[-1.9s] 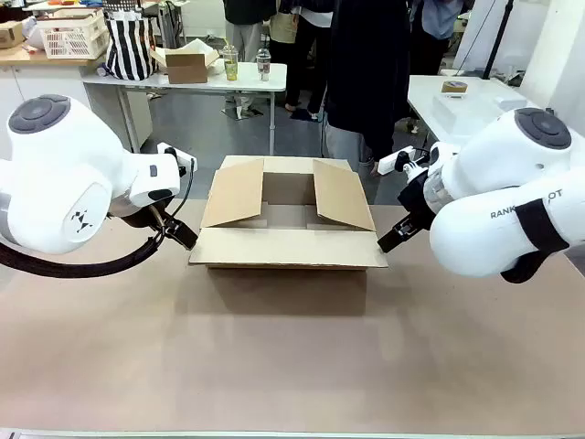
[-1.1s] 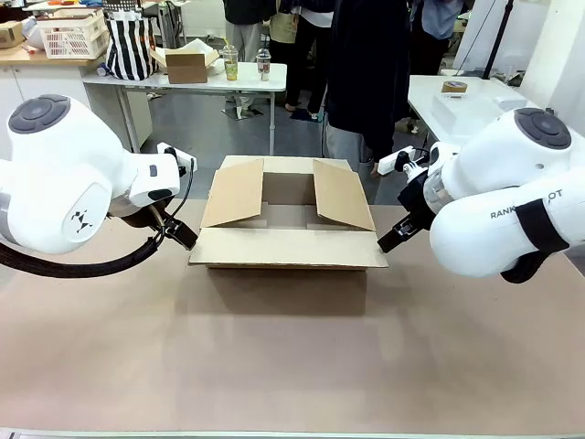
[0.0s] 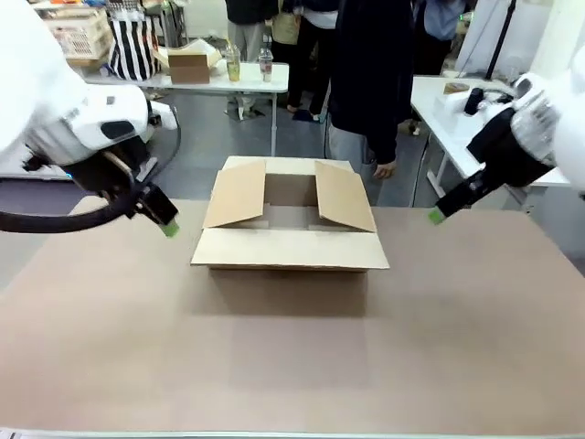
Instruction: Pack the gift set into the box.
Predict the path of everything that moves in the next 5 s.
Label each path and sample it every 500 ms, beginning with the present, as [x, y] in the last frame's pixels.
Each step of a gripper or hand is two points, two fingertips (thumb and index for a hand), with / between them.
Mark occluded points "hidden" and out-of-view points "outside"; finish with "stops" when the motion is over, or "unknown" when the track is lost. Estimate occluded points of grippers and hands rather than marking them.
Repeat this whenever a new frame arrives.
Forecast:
grey pouch with black zipper: hidden hidden hidden hidden hidden [518, 67] [488, 87] [465, 108] stops
hand on the left: [393, 171]/[382, 178] [391, 171]/[380, 178] [424, 144]/[409, 149] [535, 91]/[545, 89] [535, 105]/[545, 105] [529, 82]/[539, 80] [495, 84]/[503, 81] [471, 105]/[479, 105] [483, 103]/[491, 104] [505, 93]/[513, 90] [509, 101]/[519, 101]
robot's left gripper: [171, 231]/[134, 213] [172, 214]/[134, 194] [157, 166]/[140, 178] [164, 174]/[143, 182] [163, 172]/[140, 179] [240, 142]/[199, 143] [264, 157]/[220, 145] [281, 163]/[238, 155] [278, 173]/[238, 176] [271, 198]/[232, 191] [265, 196]/[228, 184]
robot's right gripper: [463, 199]/[430, 215] [468, 182]/[435, 197] [456, 166]/[450, 142] [457, 171]/[458, 139] [462, 169]/[461, 140] stops

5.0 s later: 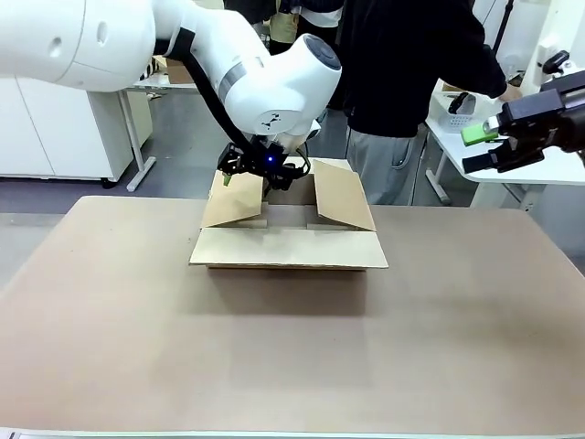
small white case: [512, 103] [499, 83] [475, 116] hidden hidden [475, 112] [475, 112] [475, 112] hidden [475, 112] [475, 112]
hand on the left: [509, 101]/[519, 101] [504, 84]/[514, 80] [475, 112]/[484, 114] [485, 120]/[495, 121] [489, 134]/[498, 136] [470, 108]/[477, 108] [457, 96]/[464, 94] [458, 105]/[466, 103] [482, 134]/[492, 135] [489, 119]/[499, 118] [478, 106]/[489, 106]
robot's left gripper: [265, 196]/[228, 184] [247, 190]/[210, 173] [235, 172]/[195, 155] [192, 164]/[149, 151] [170, 180]/[123, 179] [171, 186]/[131, 198] [174, 189]/[139, 207] stops
robot's right gripper: [462, 168]/[461, 137] [462, 168]/[461, 137] [462, 168]/[461, 137] [462, 168]/[461, 137] [462, 168]/[461, 137] [462, 168]/[462, 137] [462, 168]/[462, 138] [473, 148]/[467, 121] [373, 141]/[339, 140] [360, 156]/[324, 164] [336, 165]/[297, 174]

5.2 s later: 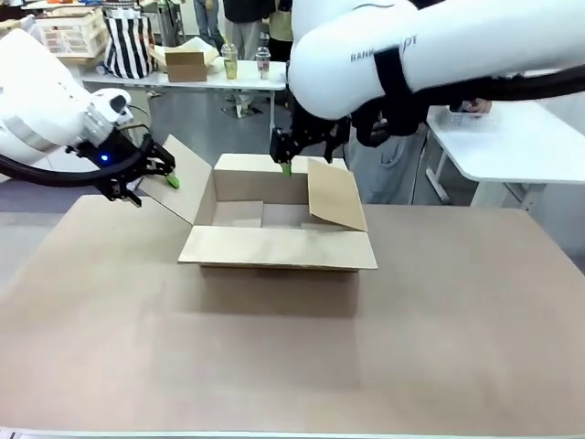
white plastic basket: [463, 114] [463, 114] [463, 114] [463, 114] [463, 114] [463, 114] [463, 114] hidden hidden hidden [360, 125]
grey pouch with black zipper: [461, 110] hidden hidden hidden hidden [461, 110] [461, 110] hidden hidden hidden [361, 118]
small white case: [475, 112] hidden hidden hidden hidden [475, 112] [475, 112] hidden hidden hidden [358, 125]
hand on the left: [472, 110]/[484, 112] outside outside outside outside outside outside outside outside outside [332, 118]/[326, 127]
robot's right gripper: [326, 164]/[287, 174] [331, 175]/[294, 190] [343, 187]/[307, 202] [356, 179]/[319, 195] [387, 155]/[347, 172] [429, 165]/[386, 181] [419, 196]/[377, 192] [421, 213]/[383, 200] stops

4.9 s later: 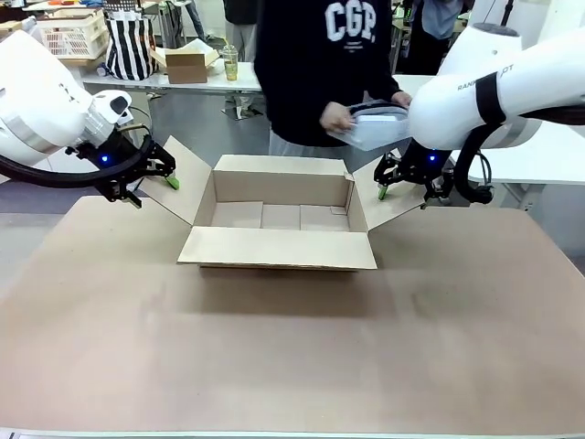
white plastic basket: [373, 125] [329, 143] [298, 175] [280, 199] [282, 212] stops
grey pouch with black zipper: [376, 118] [330, 136] [304, 168] [289, 194] [289, 211] stops
small white case: [376, 126] [320, 145] [286, 180] [267, 206] [268, 221] stops
hand on the left: [354, 122]/[346, 131] [285, 133]/[278, 140] [245, 162]/[233, 168] [222, 185]/[208, 191] [226, 198]/[213, 208] [245, 140]/[229, 156] outside outside outside outside outside
hand on the right: [402, 104]/[411, 109] [371, 124]/[382, 131] [352, 154]/[364, 165] [336, 177]/[353, 192] [324, 191]/[350, 209] [327, 134]/[336, 152] [348, 168]/[353, 174] [341, 156]/[345, 164] [345, 164]/[349, 172] outside outside
robot's left gripper: [177, 187]/[141, 204] [177, 187]/[141, 204] [177, 187]/[141, 204] [177, 187]/[141, 204] [177, 187]/[141, 204] [177, 187]/[141, 204] [177, 187]/[141, 204] [177, 187]/[141, 204] [177, 187]/[141, 204] [177, 187]/[141, 204] [172, 162]/[136, 182]
robot's right gripper: [421, 208]/[382, 197] [421, 208]/[382, 197] [421, 208]/[382, 197] [421, 208]/[382, 197] [421, 208]/[382, 197] [421, 208]/[382, 197] [421, 208]/[382, 197] [421, 208]/[382, 197] [421, 208]/[382, 197] [421, 208]/[382, 197] [417, 180]/[380, 165]

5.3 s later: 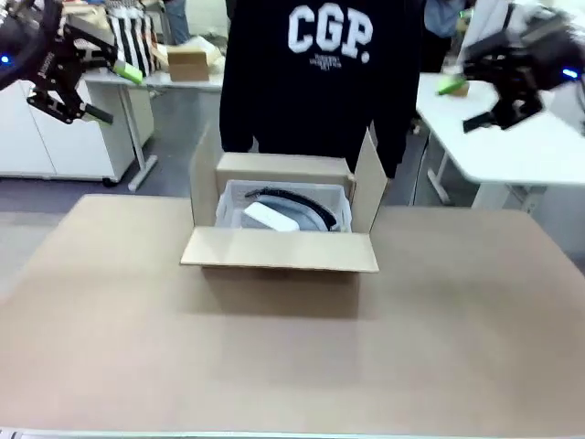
brown cardboard box: [279, 216] [279, 216] [279, 216] [279, 210] [279, 218] [279, 220] [279, 220] [279, 220] [279, 220] [292, 235] [298, 243]
hand on the left: outside [192, 178]/[174, 187] [219, 166]/[212, 178] [224, 179]/[216, 185] [228, 174]/[211, 183] [229, 174]/[211, 186] [217, 210]/[177, 239] [190, 185]/[213, 198] [253, 200]/[233, 229] [257, 181]/[230, 197] [266, 185]/[239, 195]
hand on the right: outside [374, 168]/[387, 189] [355, 171]/[362, 181] [341, 184]/[349, 189] [340, 177]/[355, 185] [309, 176]/[314, 187] [287, 170]/[298, 187] [292, 170]/[301, 187] [294, 172]/[299, 188] [336, 204]/[351, 215] [320, 178]/[334, 194]
robot's left gripper: [134, 79]/[110, 118] [53, 58]/[77, 119] [58, 40]/[78, 102] stops
robot's right gripper: [462, 128]/[442, 89] [514, 149]/[540, 90] [522, 132]/[549, 69] stops

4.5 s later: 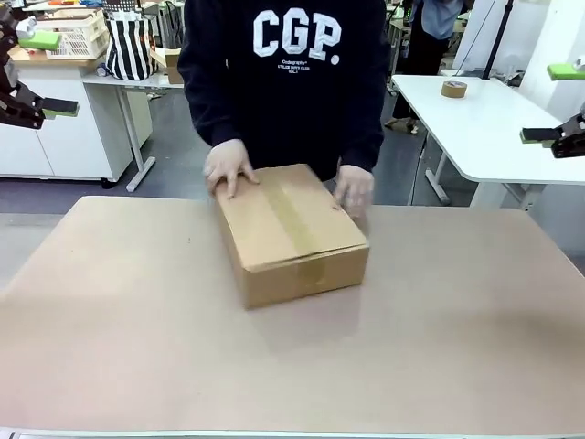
brown cardboard box: [292, 235] [298, 243] [300, 254] [301, 261] stops
hand on the left: [257, 181]/[230, 197] [266, 185]/[239, 195] [267, 192]/[239, 200] [267, 198]/[239, 204] stops
hand on the right: [336, 204]/[351, 215] [320, 178]/[334, 194] [318, 180]/[333, 198] [320, 185]/[336, 203] [319, 185]/[336, 203] [325, 186]/[336, 204] [331, 187]/[337, 204] stops
robot's left gripper: [57, 43]/[77, 105] [57, 43]/[77, 105] [57, 43]/[77, 105] [57, 43]/[77, 105] [59, 47]/[78, 108] [72, 62]/[87, 115] [181, 151]/[176, 141] [213, 173]/[210, 149] [230, 222]/[237, 187] [244, 261]/[254, 228] [255, 260]/[264, 230]
robot's right gripper: [522, 134]/[549, 72] [522, 134]/[549, 72] [522, 134]/[549, 72] [522, 134]/[550, 72] [521, 137]/[547, 75] [512, 142]/[535, 86] [409, 176]/[411, 177] [383, 179]/[376, 201] [356, 189]/[353, 218] [321, 227]/[320, 259] [323, 237]/[323, 264]

